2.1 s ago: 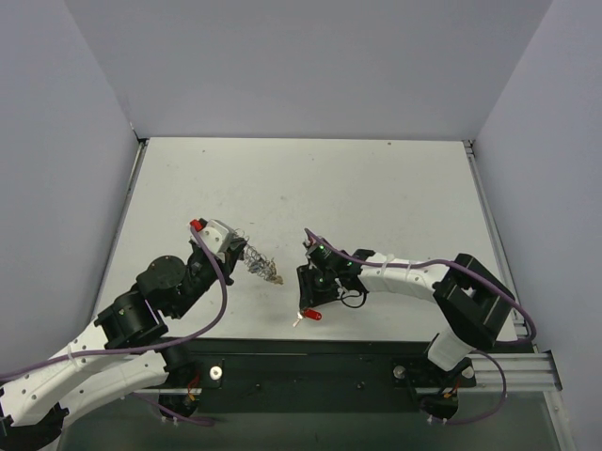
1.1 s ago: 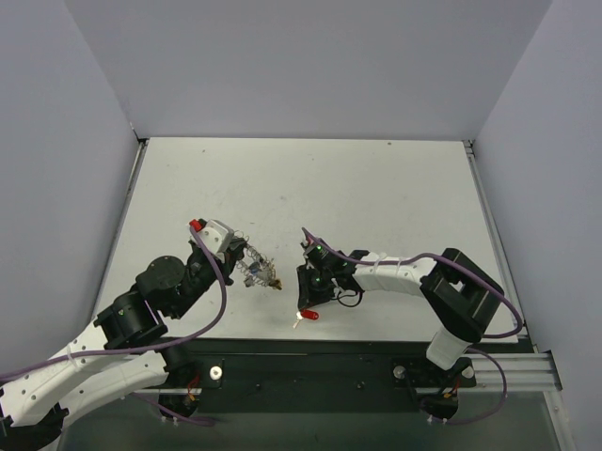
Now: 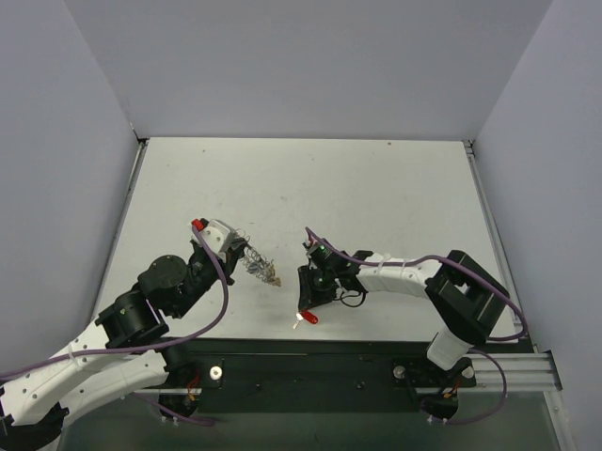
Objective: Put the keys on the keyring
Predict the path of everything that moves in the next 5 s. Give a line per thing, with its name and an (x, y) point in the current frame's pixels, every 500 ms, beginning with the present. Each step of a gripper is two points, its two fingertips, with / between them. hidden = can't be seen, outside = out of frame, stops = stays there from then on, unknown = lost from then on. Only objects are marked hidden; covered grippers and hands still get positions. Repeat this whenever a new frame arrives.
large metal keyring with keys: (256, 261) (255, 261) (262, 263) (275, 266) (284, 270) (281, 271) (276, 265) (282, 259) stops
key with red tag: (306, 319) (304, 319) (307, 302) (313, 275) (315, 256) (306, 254) (292, 254) (286, 252) (287, 247) stops
robot's left gripper: (246, 240)/(246, 240) (245, 240)/(245, 240) (246, 241)/(246, 241) (266, 244)/(266, 244) (277, 253)/(277, 253) (282, 258)/(282, 258) (272, 245)/(272, 245) (277, 242)/(277, 242) stops
robot's right gripper: (302, 307)/(305, 306) (301, 308)/(301, 308) (308, 289)/(308, 289) (321, 255)/(321, 255) (315, 245)/(315, 245) (303, 245)/(303, 245) (291, 243)/(291, 243) (282, 243)/(282, 243) (286, 236)/(286, 236) stops

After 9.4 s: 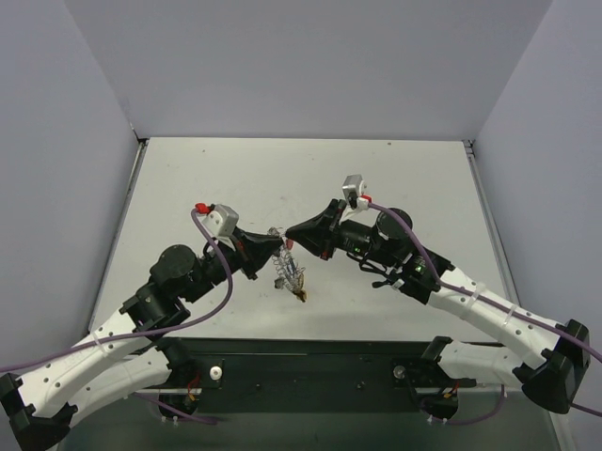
large metal keyring with keys: (286, 261) (286, 261) (285, 261) (287, 258) (286, 263) (286, 264) (286, 265) (287, 267) (294, 272) (298, 277) (297, 278)
key with red tag: (289, 241) (288, 242) (287, 242) (287, 243) (287, 246) (287, 249) (288, 252) (293, 255) (299, 260) (303, 266) (303, 267)
robot's left gripper: (282, 239)/(282, 239) (280, 238)/(280, 238) (282, 239)/(282, 239) (283, 241)/(283, 241) (282, 245)/(282, 245) (281, 248)/(281, 248) (281, 250)/(281, 250) (285, 252)/(285, 252) (289, 253)/(289, 253) (293, 258)/(293, 258) (297, 261)/(297, 261)
robot's right gripper: (287, 231)/(287, 231) (287, 231)/(287, 231) (287, 230)/(287, 230) (287, 231)/(287, 231) (287, 234)/(287, 234) (287, 237)/(287, 237) (288, 240)/(288, 240) (291, 244)/(291, 244) (297, 248)/(298, 241) (310, 255)/(311, 239) (304, 264)/(303, 250)

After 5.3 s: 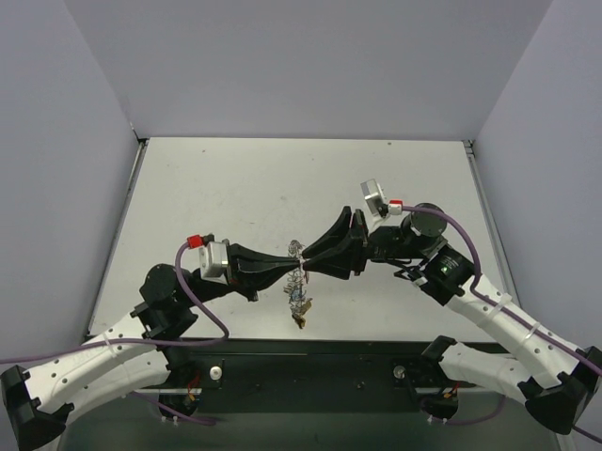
large metal keyring with keys: (297, 280) (305, 280) (309, 283) (321, 289) (314, 299) (316, 300) (315, 300) (316, 299) (317, 293) (319, 283) (322, 280)
key with red tag: (304, 270) (306, 271) (313, 275) (330, 283) (324, 290) hidden hidden hidden (325, 278) (326, 272) (328, 272)
robot's left gripper: (298, 261)/(298, 261) (298, 260)/(298, 260) (286, 241)/(292, 265) (298, 234)/(303, 263) (306, 271)/(306, 294) (310, 278)/(310, 292) (315, 283)/(315, 289) (317, 286)/(317, 286) (318, 279)/(318, 279) (322, 266)/(322, 266) (323, 264)/(323, 264)
robot's right gripper: (303, 262)/(303, 255) (301, 258)/(301, 258) (307, 263)/(307, 263) (324, 267)/(324, 267) (315, 285)/(315, 285) (313, 285)/(313, 285) (313, 284)/(313, 284) (315, 284)/(315, 282) (327, 288)/(329, 263) (321, 274)/(323, 257) (324, 263)/(325, 256)

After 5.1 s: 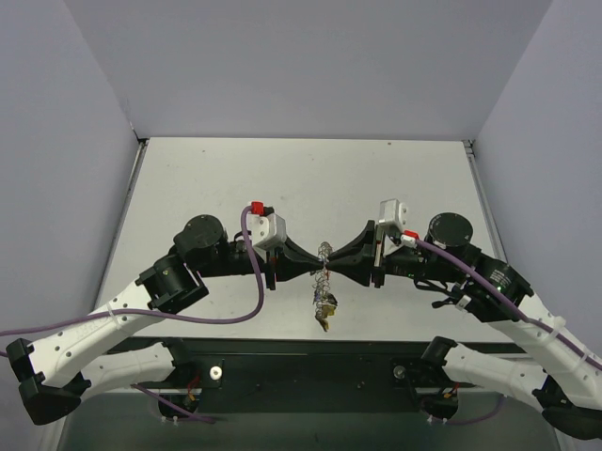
large metal keyring with keys: (323, 281) (321, 279) (319, 276) (320, 274) (322, 271) (325, 268) (325, 273) (329, 271) (329, 273) (328, 277) (326, 283)
key with red tag: (328, 272) (327, 271) (326, 271) (326, 269) (327, 264) (336, 252) (330, 262) (334, 266) (333, 266) (333, 270) (332, 275)
robot's right gripper: (324, 261)/(325, 257) (325, 256)/(325, 256) (324, 254)/(324, 254) (323, 253)/(323, 253) (323, 250)/(323, 250) (328, 261)/(334, 241) (334, 262)/(338, 244) (325, 253)/(326, 247) stops

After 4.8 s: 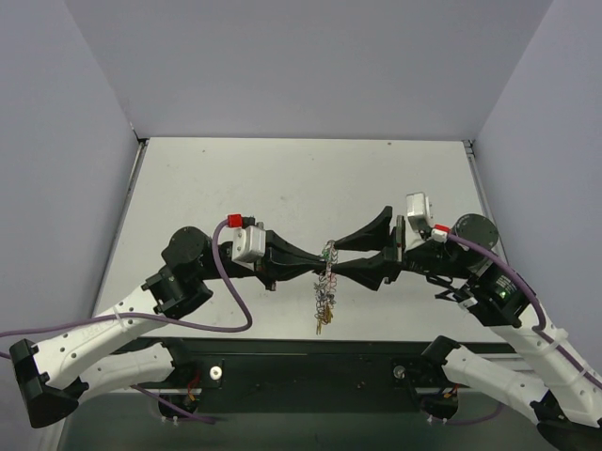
robot's left gripper: (326, 262)/(326, 262) (326, 262)/(326, 262) (326, 261)/(326, 261) (318, 245)/(320, 268) (314, 234)/(318, 260) (320, 254)/(323, 268) (318, 255)/(320, 269) (319, 260)/(320, 272) (323, 263)/(324, 274) stops
robot's right gripper: (330, 261)/(332, 244) (327, 258)/(327, 253) (326, 256)/(326, 256) stops

